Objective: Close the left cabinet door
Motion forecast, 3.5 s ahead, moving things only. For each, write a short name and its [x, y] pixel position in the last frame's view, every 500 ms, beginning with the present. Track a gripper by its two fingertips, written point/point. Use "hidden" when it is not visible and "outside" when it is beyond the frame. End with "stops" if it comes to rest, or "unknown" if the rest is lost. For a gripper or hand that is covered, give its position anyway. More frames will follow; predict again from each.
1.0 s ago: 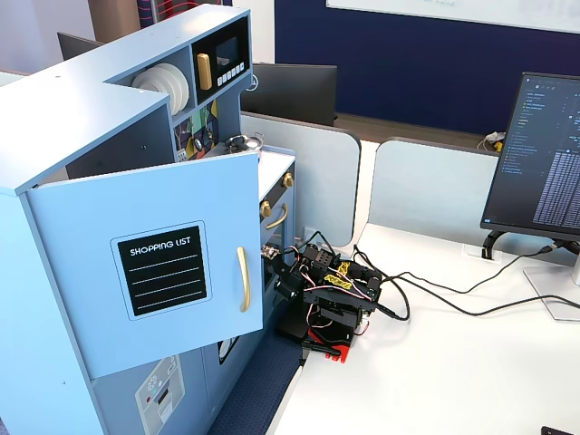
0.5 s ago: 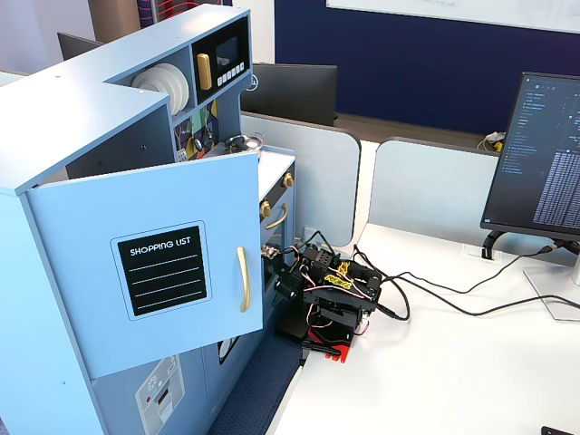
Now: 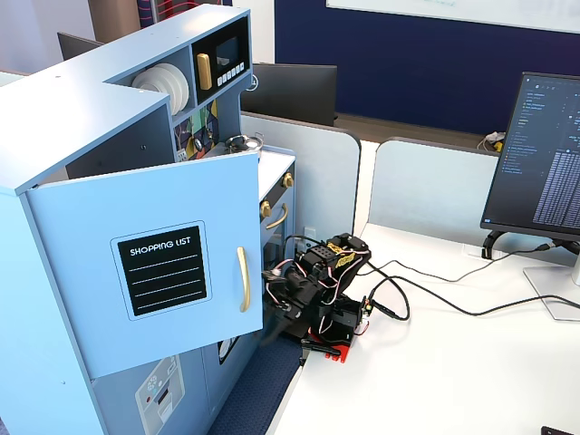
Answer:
blue cabinet door with shopping list: [158, 260] [158, 260] [156, 257] [154, 254] [141, 246] [125, 238] [119, 235] [119, 235]
black robot gripper: [253, 336]/[262, 345] [275, 363]/[287, 369] [246, 359]/[258, 366] [217, 354]/[228, 362] [205, 332]/[213, 340] [196, 304]/[203, 313] [214, 277]/[217, 283] [256, 295]/[256, 300]

